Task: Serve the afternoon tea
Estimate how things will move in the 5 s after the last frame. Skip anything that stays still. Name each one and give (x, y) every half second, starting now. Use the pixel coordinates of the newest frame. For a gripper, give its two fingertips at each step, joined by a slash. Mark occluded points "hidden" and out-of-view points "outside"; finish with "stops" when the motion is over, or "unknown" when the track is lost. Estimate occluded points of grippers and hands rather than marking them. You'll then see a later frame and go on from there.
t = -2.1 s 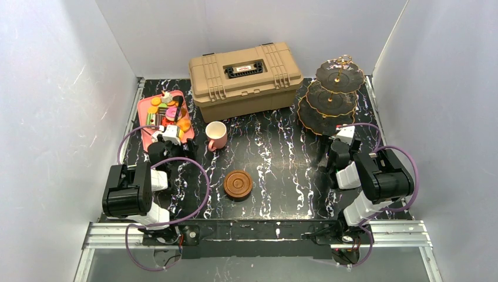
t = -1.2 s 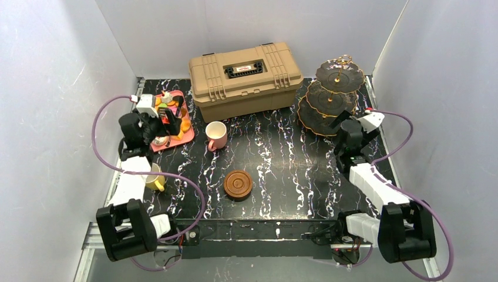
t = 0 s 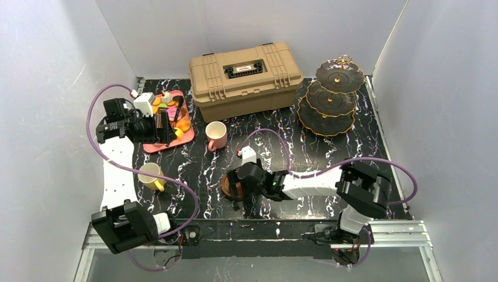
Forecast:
brown round wooden coasters: (235, 186) (215, 194) (202, 203) stops
pink mug: (216, 136) (216, 136) (216, 136) (216, 136) (216, 136) (216, 135) (215, 133) (215, 132) (215, 132) (215, 130) (216, 124)
robot's left gripper: (155, 136)/(176, 136) (153, 132)/(175, 133) (156, 132)/(176, 133) (147, 122)/(164, 121) (139, 125)/(155, 123) (141, 122)/(156, 121) (142, 122)/(157, 121) (143, 125)/(158, 123) (134, 130)/(147, 128) (129, 136)/(140, 134) (131, 137)/(141, 135)
robot's right gripper: (230, 188)/(248, 180) (208, 191)/(225, 182) (195, 191)/(212, 180) (215, 146)/(234, 139) (221, 126)/(234, 123) (212, 123)/(228, 119) (208, 110)/(226, 107) (207, 104)/(226, 101) (220, 121)/(235, 117) (220, 123)/(224, 122) (222, 113)/(228, 112)

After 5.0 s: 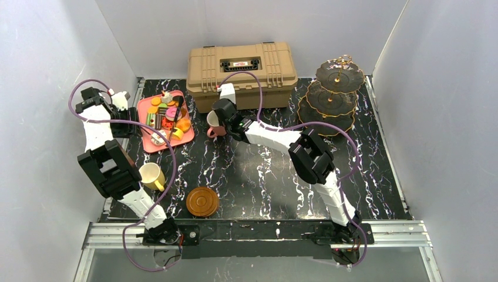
pink mug: (216, 124) (217, 124) (219, 122) (220, 121) (220, 120) (221, 120) (221, 120) (221, 120) (221, 120) (222, 119) (227, 116)
pink tray of pastries: (166, 121) (166, 121) (166, 121) (166, 121) (166, 121) (166, 121) (168, 123) (173, 129) (180, 139) (196, 151) (216, 157)
black tongs: (165, 129) (165, 129) (165, 129) (165, 129) (165, 129) (165, 129) (167, 131) (173, 137) (183, 147) (202, 160) (225, 167)
robot's left gripper: (131, 137)/(141, 135) (132, 133)/(144, 131) (124, 129)/(136, 125) (123, 129)/(135, 125) (124, 129)/(136, 125) (125, 129)/(136, 125) (126, 129)/(137, 125) (127, 129)/(137, 125) (126, 126)/(137, 122) (129, 125)/(139, 121) (133, 126)/(143, 123)
robot's right gripper: (222, 114)/(227, 113) (205, 115)/(224, 112) (182, 144)/(195, 136) (186, 137)/(199, 132) (190, 135)/(201, 133) (191, 132)/(201, 131) (190, 137)/(200, 134) (195, 138)/(198, 138) (218, 148)/(220, 147) (235, 152)/(236, 152) (259, 153)/(259, 153)

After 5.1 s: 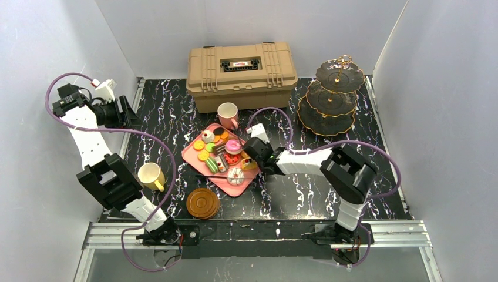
pink mug: (228, 115) (232, 112) (233, 111) (233, 111) (233, 111) (233, 111) (233, 111) (233, 111) (233, 111) (221, 119) (200, 133)
pink tray of pastries: (221, 159) (258, 159) (280, 157) (283, 157) (283, 157) (285, 157) (299, 168) (315, 180) stops
black tongs: (231, 169) (266, 169) (287, 167) (290, 167) (290, 167) (292, 168) (307, 180) (325, 191) stops
robot's right gripper: (266, 155)/(266, 155) (298, 162)/(299, 162) (318, 159)/(329, 161) (269, 126)/(281, 126) (242, 139)/(249, 137) (243, 142)/(247, 141) (256, 153)/(256, 153) (266, 165)/(274, 162) (242, 119)/(256, 113) (236, 120)/(245, 116) (227, 124)/(227, 124)

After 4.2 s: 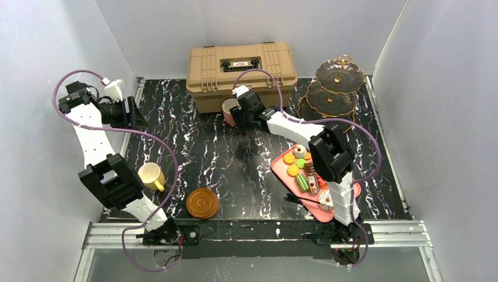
pink mug: (233, 111) (212, 126) (191, 140) (178, 145) stops
black and gold three-tier stand: (331, 98) (331, 98) (331, 98) (331, 98) (331, 98) (331, 98) (331, 98) (331, 98) (332, 97) (332, 93) (329, 87)
robot's right gripper: (239, 126)/(251, 120) (237, 117)/(240, 115) (209, 139)/(209, 139) (181, 154)/(190, 147) (201, 123)/(221, 113) (307, 51)/(332, 54) (328, 71)/(350, 75) (334, 66)/(349, 68) (339, 70)/(345, 71) (341, 65)/(341, 65) (339, 53)/(339, 53)

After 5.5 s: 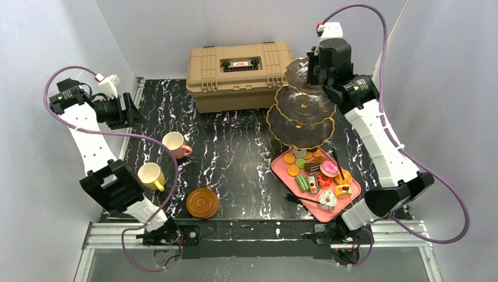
pink tray of pastries: (315, 180) (315, 180) (315, 180) (315, 180) (315, 180) (315, 180) (315, 180) (315, 180) (315, 180) (310, 175) (308, 144)
black tongs: (325, 191) (325, 191) (325, 191) (325, 191) (325, 191) (325, 191) (325, 191) (325, 191) (325, 191) (320, 186) (328, 155)
black and gold three-tier stand: (303, 105) (254, 136) (236, 136) (229, 133) stops
robot's left gripper: (136, 124)/(147, 121) (137, 123)/(148, 121) (137, 123)/(148, 121) (137, 124)/(148, 121) (137, 124)/(148, 122) (139, 124)/(149, 122) (142, 123)/(152, 121) (164, 123)/(174, 124) (157, 120)/(168, 120) (151, 121)/(162, 120) (147, 121)/(158, 121)
robot's right gripper: (310, 70)/(310, 70) (250, 105)/(250, 105) (231, 106)/(231, 106) (224, 105)/(224, 105) (218, 113)/(239, 103) (293, 110)/(313, 109) (327, 150)/(348, 152) (315, 147)/(331, 150) (276, 156)/(286, 157) (270, 155)/(275, 156) (269, 133)/(269, 133)

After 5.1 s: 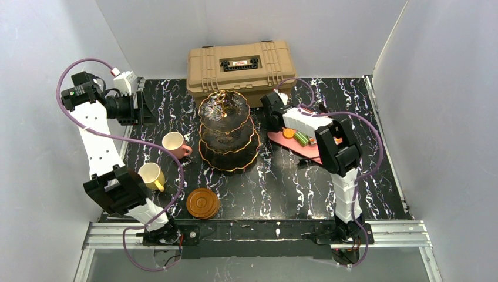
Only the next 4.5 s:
black tongs: (331, 147) (331, 146) (331, 146) (331, 146) (327, 144) (325, 137) (315, 131) (305, 133) (301, 139) (304, 144)
robot's left gripper: (147, 122)/(157, 121) (147, 122)/(157, 121) (148, 120)/(158, 120) (148, 118)/(158, 117) (147, 117)/(157, 116) (149, 118)/(159, 117) (180, 103)/(191, 129) (253, 128)/(247, 158) (261, 132)/(257, 145) (257, 142)/(257, 143)
robot's right gripper: (268, 130)/(269, 130) (262, 119)/(275, 122) (329, 108)/(346, 112) (332, 121)/(340, 121) (334, 122)/(336, 122) (343, 112)/(343, 112) (333, 101)/(333, 101) (307, 113)/(307, 113) (308, 116)/(308, 116) (301, 115)/(307, 114)

